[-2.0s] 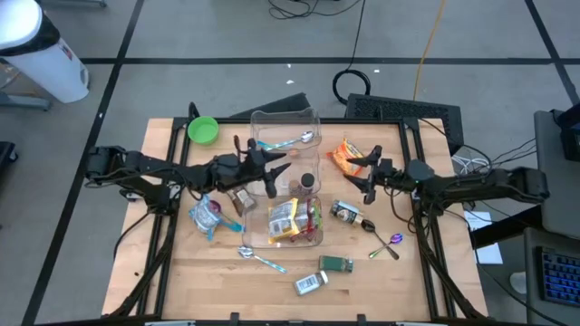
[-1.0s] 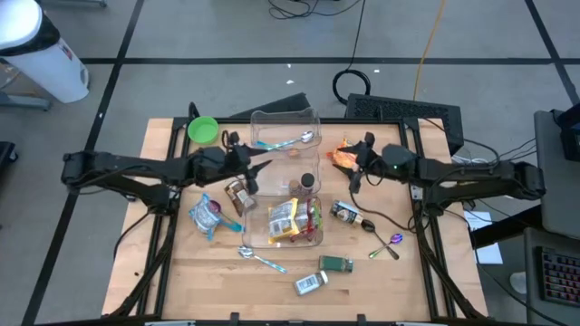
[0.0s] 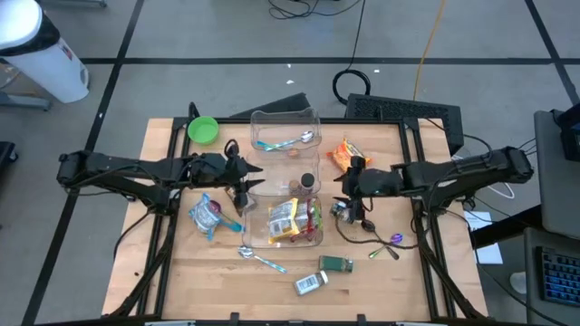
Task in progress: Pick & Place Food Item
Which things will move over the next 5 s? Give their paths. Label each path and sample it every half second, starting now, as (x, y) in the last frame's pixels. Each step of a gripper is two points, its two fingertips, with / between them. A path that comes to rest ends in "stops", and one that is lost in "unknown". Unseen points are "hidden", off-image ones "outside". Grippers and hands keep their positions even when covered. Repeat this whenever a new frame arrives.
spice jar with tan lid: (346, 213) (346, 213) (346, 213) (346, 213) (346, 213) (346, 213) (346, 212) (348, 208) hidden hidden (337, 174)
robot's left gripper: (264, 170)/(266, 180) (267, 170)/(268, 180) (267, 170)/(269, 181) (267, 170)/(268, 181) (267, 171)/(268, 182) (266, 172)/(267, 182) (266, 172)/(267, 182) (266, 172)/(267, 183) (266, 172)/(267, 182) (268, 169)/(269, 179) (272, 153)/(276, 162)
robot's right gripper: (334, 198)/(334, 182) (343, 212)/(342, 197) (340, 214)/(339, 200) (339, 200)/(339, 200) (339, 213)/(340, 197) (340, 220)/(342, 201) (342, 218)/(345, 198) (349, 219)/(353, 200) (352, 216)/(354, 203) (351, 197)/(355, 182) (336, 183)/(338, 167)

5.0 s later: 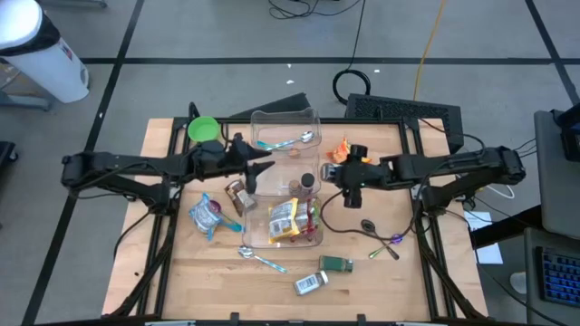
spice jar with tan lid: (337, 174) (325, 168) (324, 165) (322, 163) (319, 162) (319, 160) (317, 159) (299, 152) (278, 150) (284, 159) (292, 160)
robot's left gripper: (272, 153)/(276, 162) (287, 150)/(291, 161) (314, 154)/(317, 171) (320, 153)/(325, 169) (319, 153)/(325, 168) (318, 153)/(323, 164) (318, 154)/(322, 167) (296, 145)/(299, 161) (276, 147)/(278, 164) (284, 150)/(284, 168) (289, 151)/(287, 169)
robot's right gripper: (336, 183)/(338, 167) (324, 177)/(325, 160) (323, 172)/(325, 155) (325, 168)/(327, 151) (320, 168)/(321, 151) (318, 166)/(320, 150) (318, 169)/(321, 147) (327, 168)/(331, 143) (324, 169)/(329, 145) (320, 171)/(320, 149) (310, 174)/(311, 149)

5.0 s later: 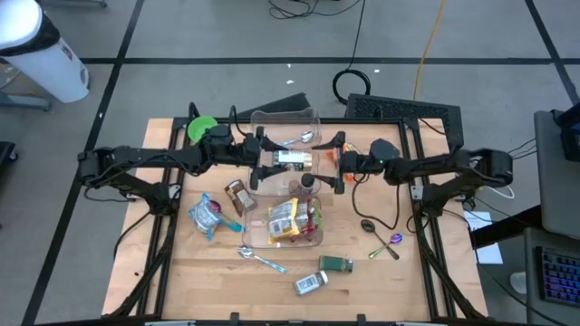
spice jar with tan lid: (292, 160) (293, 162) (295, 165) (298, 165) (301, 165) (301, 163) (302, 159) (300, 150) (299, 140) (299, 134) (301, 145)
robot's left gripper: (289, 151)/(287, 169) (290, 154)/(288, 173) (290, 156)/(288, 175) (297, 155)/(294, 174) (298, 155)/(295, 174) (298, 154)/(296, 172) (297, 142)/(296, 168) (272, 141)/(273, 164) (261, 145)/(264, 167) (249, 127)/(256, 146) (245, 122)/(249, 142)
robot's right gripper: (310, 174)/(311, 149) (311, 172)/(312, 146) (310, 173)/(310, 148) (310, 175)/(309, 150) (310, 176)/(309, 151) (310, 172)/(309, 154) (311, 172)/(310, 154) (314, 167)/(316, 150) (307, 140)/(310, 123) (300, 139)/(302, 123) (302, 152)/(302, 136)

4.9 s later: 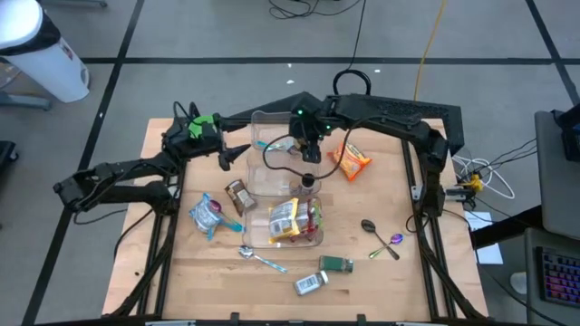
robot's right gripper: (299, 149)/(300, 134) (304, 157)/(302, 141) (308, 159)/(303, 144) (312, 162)/(305, 148) (312, 166)/(304, 152) (314, 169)/(305, 157) stops

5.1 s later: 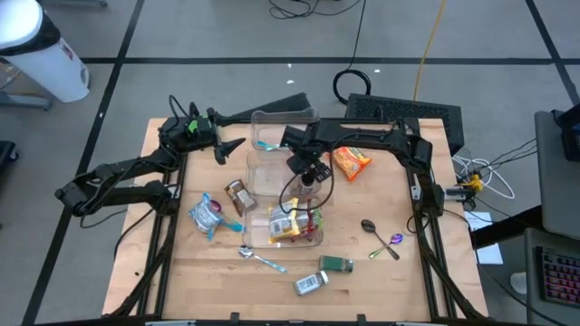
robot's right gripper: (311, 170)/(302, 156) (311, 170)/(302, 156) (311, 170)/(302, 156) (310, 170)/(301, 155) (308, 169)/(300, 155) (309, 168)/(300, 152) (310, 162)/(301, 144) (306, 157)/(304, 137) (298, 158)/(299, 137) (311, 154)/(319, 132) (329, 177)/(333, 155)

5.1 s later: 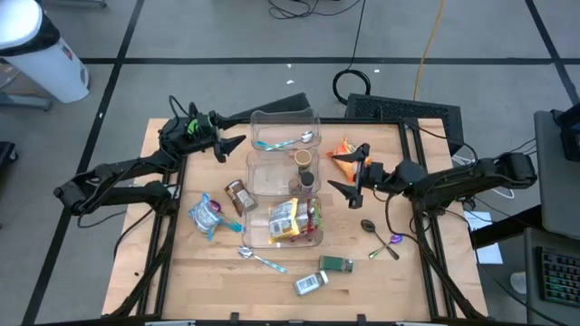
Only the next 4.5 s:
robot's left gripper: (243, 120)/(246, 137) (243, 120)/(246, 137) (243, 120)/(246, 137) (243, 120)/(246, 137) (243, 120)/(246, 137) (243, 120)/(246, 137) (243, 120)/(246, 137) (243, 120)/(246, 137) (241, 118)/(244, 130) (257, 167)/(257, 179)

